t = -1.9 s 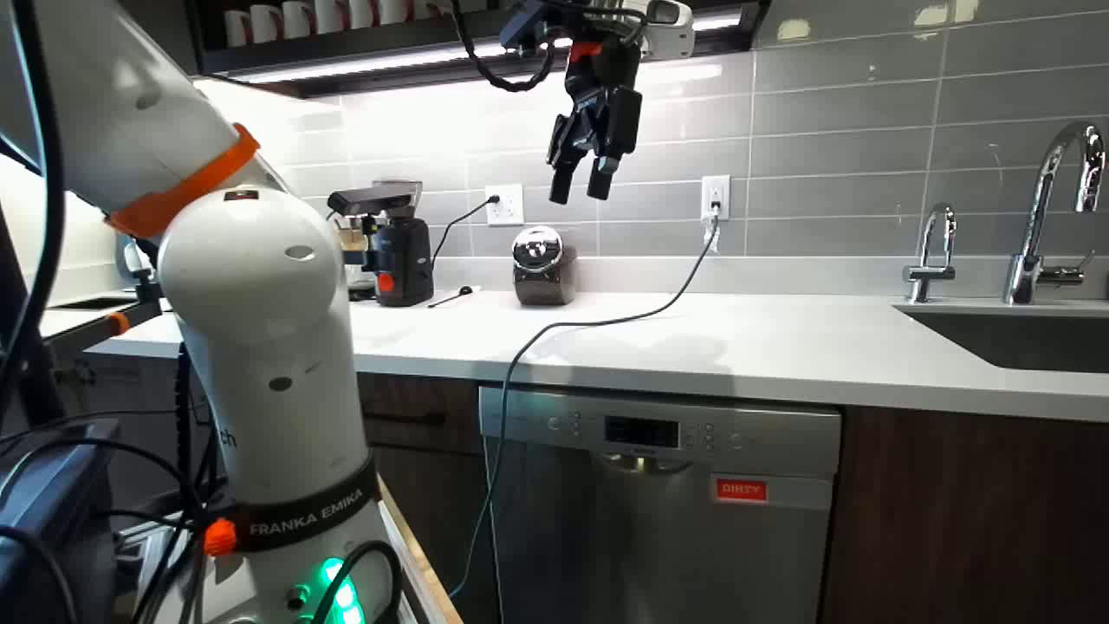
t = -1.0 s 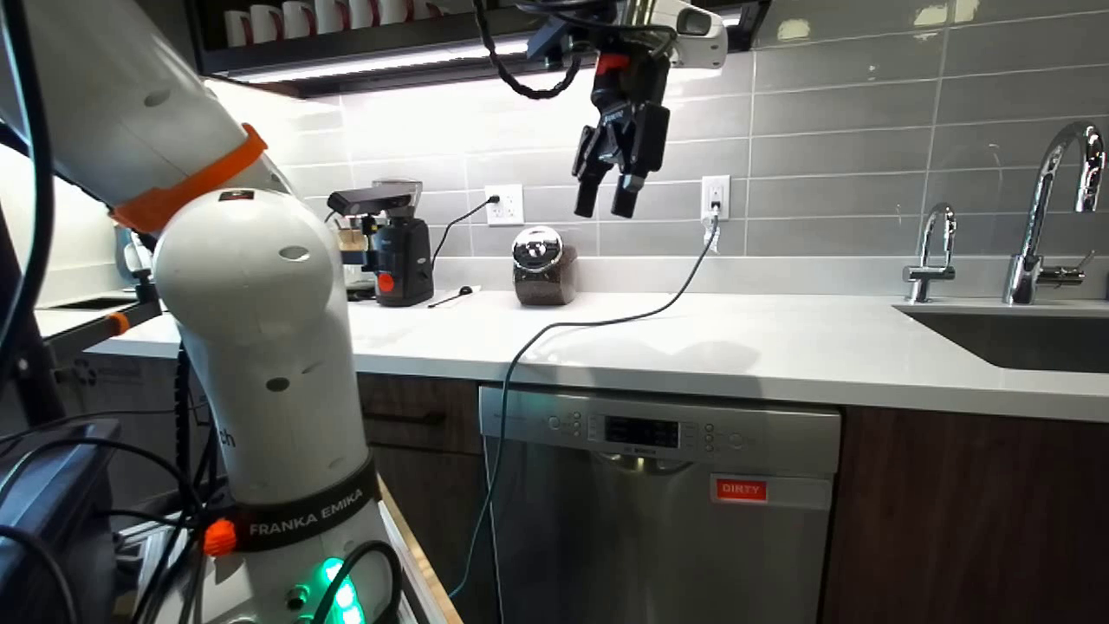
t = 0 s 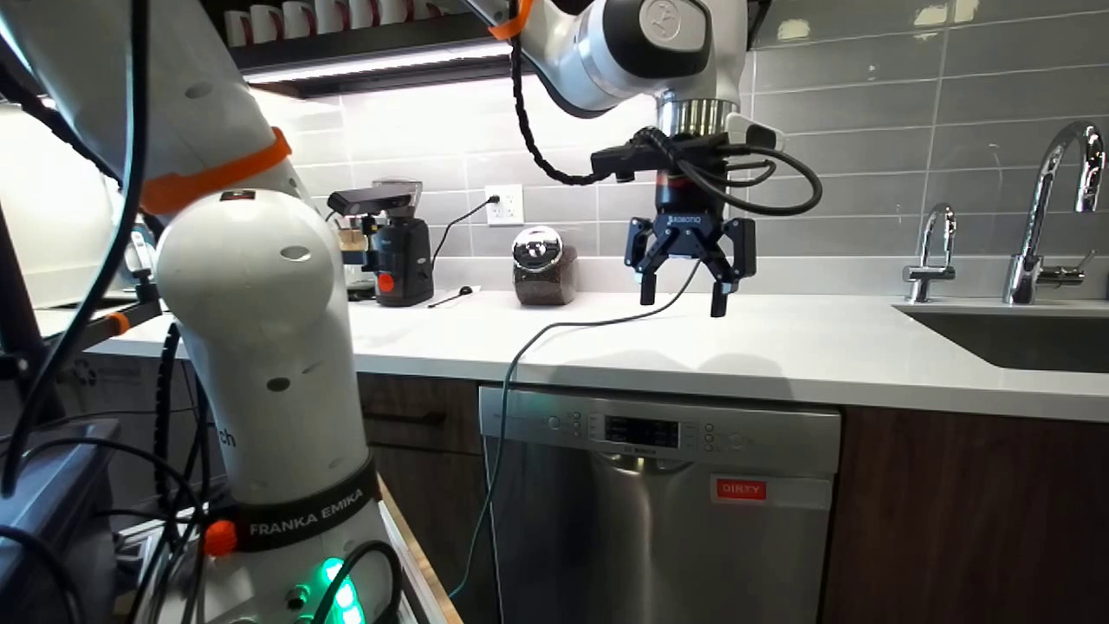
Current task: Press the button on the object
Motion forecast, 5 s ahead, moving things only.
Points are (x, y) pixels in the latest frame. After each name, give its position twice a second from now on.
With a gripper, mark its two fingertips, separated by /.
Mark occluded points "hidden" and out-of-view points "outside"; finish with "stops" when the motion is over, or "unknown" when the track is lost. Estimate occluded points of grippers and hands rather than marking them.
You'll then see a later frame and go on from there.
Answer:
gripper: (718, 316)/(652, 306) (718, 319)/(652, 309) (749, 331)/(679, 323) (757, 379)/(686, 366) (753, 411)/(684, 398) (751, 421)/(683, 408) (759, 431)/(691, 423) (757, 441)/(692, 437) (753, 448)/(701, 446) (744, 455)/(728, 454) (737, 453)/(737, 453)

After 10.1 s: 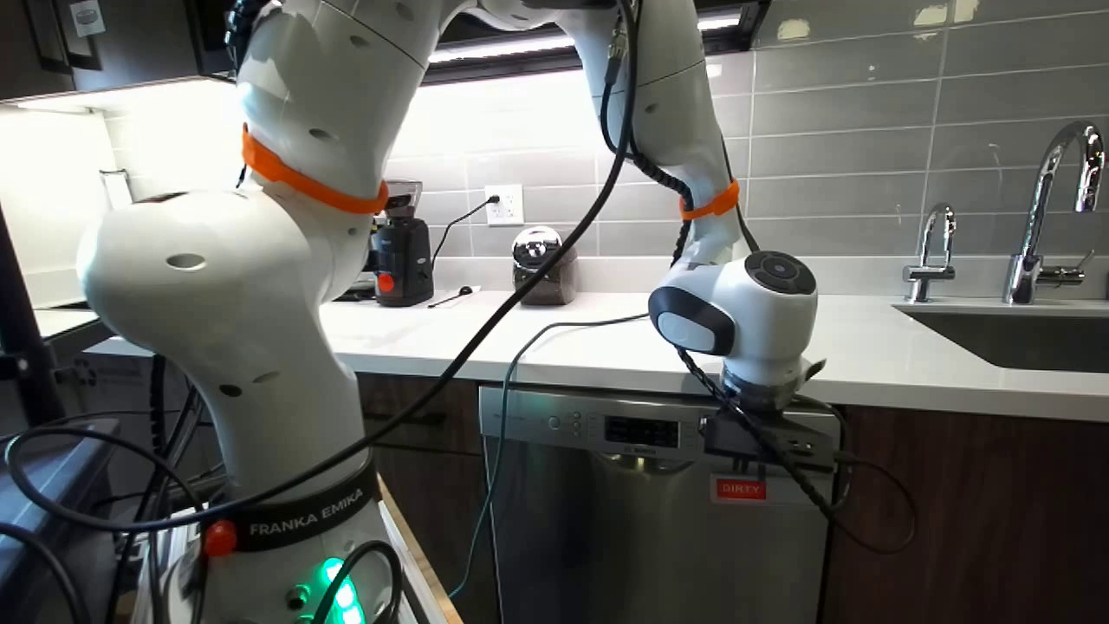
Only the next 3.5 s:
gripper: (741, 467)/(737, 466) (760, 482)/(717, 474) (774, 483)/(706, 472) (766, 464)/(697, 454) (757, 442)/(688, 430) (744, 422)/(675, 411) (732, 409)/(664, 399) (725, 399)/(658, 391)

